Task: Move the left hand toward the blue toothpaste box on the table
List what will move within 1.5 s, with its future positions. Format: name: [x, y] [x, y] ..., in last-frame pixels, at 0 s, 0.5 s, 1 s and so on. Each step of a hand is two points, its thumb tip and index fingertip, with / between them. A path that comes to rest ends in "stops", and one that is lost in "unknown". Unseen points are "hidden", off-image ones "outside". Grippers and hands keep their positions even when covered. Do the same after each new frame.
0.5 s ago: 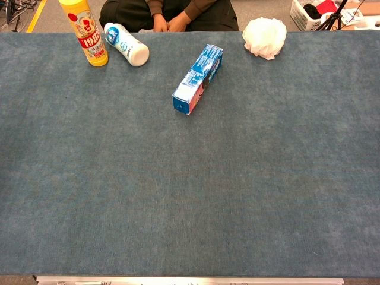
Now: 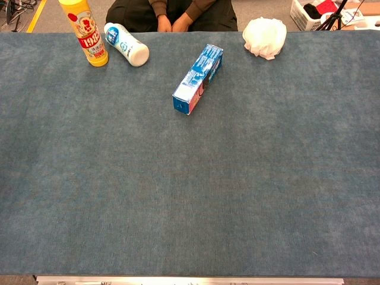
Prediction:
white and black robot hand: outside [32, 112]/[52, 63] [82, 125]/[113, 83] [80, 109]/[106, 56]

